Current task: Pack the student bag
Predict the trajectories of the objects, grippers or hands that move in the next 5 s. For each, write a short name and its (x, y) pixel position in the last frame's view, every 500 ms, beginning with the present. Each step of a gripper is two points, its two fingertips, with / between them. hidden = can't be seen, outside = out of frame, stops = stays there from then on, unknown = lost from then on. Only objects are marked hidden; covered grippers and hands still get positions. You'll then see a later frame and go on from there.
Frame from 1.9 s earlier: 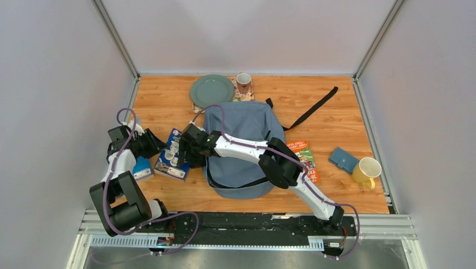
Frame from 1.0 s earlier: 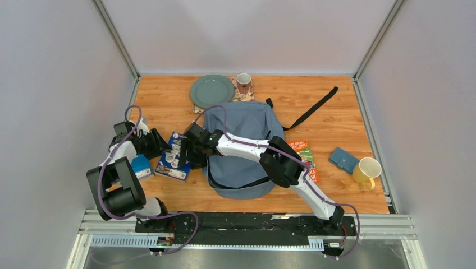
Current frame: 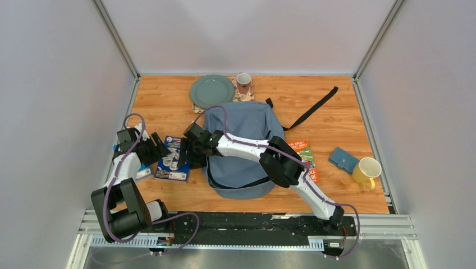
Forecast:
dark blue illustrated book: (174, 159) (173, 159) (176, 156) (177, 155) (174, 151) (177, 129) (204, 124) (225, 137) (232, 150) (236, 154) (234, 168)
robot's left gripper: (159, 159)/(170, 152) (159, 162)/(170, 155) (166, 152)/(170, 151) (170, 149)/(173, 148) (168, 149)/(168, 149) (163, 124)/(163, 124) (185, 114)/(185, 114) (214, 130)/(214, 130) (222, 141)/(222, 141) (221, 145)/(225, 146) (230, 146)/(229, 151)
robot's right gripper: (179, 165)/(192, 167) (179, 165)/(192, 167) (180, 166)/(192, 168) (180, 165)/(192, 167) (183, 164)/(197, 165) (198, 138)/(211, 139) (236, 154)/(246, 155) (239, 151)/(247, 152) (237, 152)/(239, 152) (240, 158)/(242, 157) (238, 172)/(239, 170)

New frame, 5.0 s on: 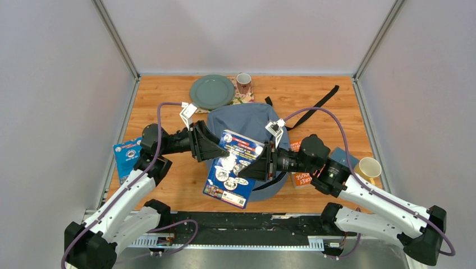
dark blue illustrated book: (234, 169) (235, 172) (234, 159) (225, 150) (225, 139) (225, 139) (226, 138) (233, 138) (232, 140) (233, 140) (246, 142)
robot's left gripper: (230, 147)/(229, 152) (234, 160)/(233, 161) (228, 146)/(230, 147) (215, 141)/(217, 141) (212, 133)/(213, 133) (213, 133)/(213, 133) (215, 132)/(217, 132) (222, 135)/(223, 135) (219, 139)/(219, 139) (220, 139)/(220, 139) (222, 140)/(227, 138)
robot's right gripper: (238, 173)/(239, 171) (240, 178)/(242, 174) (253, 156)/(265, 151) (254, 172)/(263, 174) (238, 164)/(245, 168) (236, 158)/(238, 159) (242, 157)/(243, 158) (249, 156)/(251, 156) (248, 159)/(254, 163) (242, 154)/(246, 156) (255, 155)/(257, 155)

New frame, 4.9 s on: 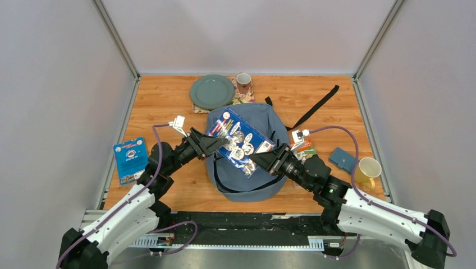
dark blue illustrated book: (240, 142) (288, 141) (303, 145) (307, 148) (307, 150) (306, 151) (309, 154) (315, 157) (317, 160) (303, 168) (271, 175)
robot's left gripper: (223, 142)/(227, 139) (227, 155)/(240, 160) (248, 169)/(259, 180) (250, 175)/(260, 187) (255, 181)/(264, 194) (258, 188)/(260, 190) (258, 185)/(258, 185) (262, 160)/(262, 160) (257, 136)/(257, 136) (253, 123)/(253, 123) (256, 125)/(256, 125)
robot's right gripper: (250, 155)/(252, 155) (295, 154)/(298, 156) (309, 161)/(312, 162) (310, 163)/(313, 165) (311, 164)/(314, 165) (309, 165)/(312, 167) (311, 168)/(313, 169) (322, 171)/(325, 173) (327, 172)/(329, 174) (319, 184)/(320, 184) (279, 184)/(280, 186)

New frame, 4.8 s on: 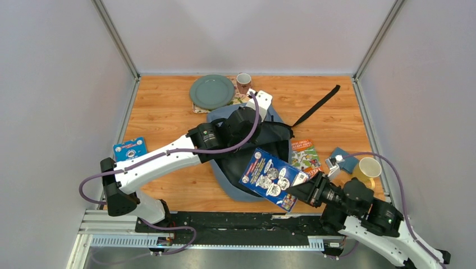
dark blue illustrated book: (273, 180) (266, 165) (259, 150) (252, 146) (245, 144) (241, 142) (240, 142) (239, 141) (239, 141) hidden hidden
robot's left gripper: (256, 123)/(256, 123) (257, 126)/(257, 126) (261, 128)/(261, 128) (255, 129)/(255, 129) (251, 130)/(251, 130) (248, 130)/(248, 130) (250, 132)/(250, 132) (250, 134)/(250, 134) (248, 134)/(248, 134) (247, 145)/(250, 146) (220, 146)/(237, 153)
robot's right gripper: (287, 190)/(289, 191) (273, 174)/(273, 177) (263, 158)/(263, 162) (244, 145)/(244, 148) (239, 143)/(241, 152) (239, 154)/(243, 161) (234, 150)/(235, 152) (235, 151)/(239, 161) (238, 152)/(247, 165) (282, 161)/(290, 172) (286, 154)/(298, 161)

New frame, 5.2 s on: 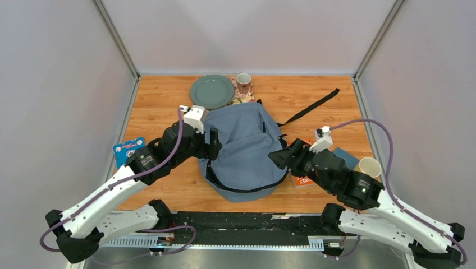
light blue book: (133, 161) (133, 161) (133, 161) (133, 161) (133, 161) (136, 158) (139, 155) (141, 151) (143, 145) (159, 145) (173, 145)
robot's left gripper: (201, 139)/(221, 144) (132, 153)/(153, 144) (126, 176)/(143, 162) (115, 179)/(133, 165) (116, 182)/(132, 167) (127, 175)/(135, 167) (133, 175)/(144, 165) (131, 175)/(144, 161) (143, 162)/(145, 159) (151, 159)/(151, 159) (164, 158)/(164, 158)
robot's right gripper: (269, 155)/(283, 160) (227, 160)/(243, 159) (216, 165)/(231, 162) (211, 169)/(225, 167) (208, 172)/(223, 170) (201, 167)/(215, 164) (173, 149)/(188, 145) (158, 144)/(173, 140) (165, 150)/(181, 148) (168, 149)/(184, 148) (173, 131)/(189, 132)

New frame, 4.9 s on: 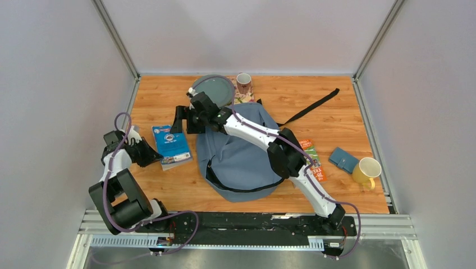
light blue book: (172, 146) (176, 145) (177, 146) (177, 146) (174, 147) (175, 147) (176, 147) (178, 143) (176, 143) (174, 116) (206, 111)
robot's left gripper: (162, 157)/(162, 157) (164, 155)/(164, 155) (161, 157)/(167, 153) (169, 155)/(173, 152) (167, 154)/(169, 152) (149, 158)/(163, 150) (162, 156)/(170, 150) (165, 147)/(171, 142) (168, 146)/(168, 146) (158, 120)/(158, 120) (195, 112)/(195, 112)
robot's right gripper: (172, 131)/(188, 132) (176, 140)/(192, 141) (179, 141)/(195, 144) (177, 142)/(194, 145) (177, 143)/(193, 146) (177, 143)/(193, 146) (176, 142)/(192, 146) (178, 140)/(193, 144) (178, 140)/(193, 145) (191, 132)/(208, 135) (231, 136)/(245, 138)

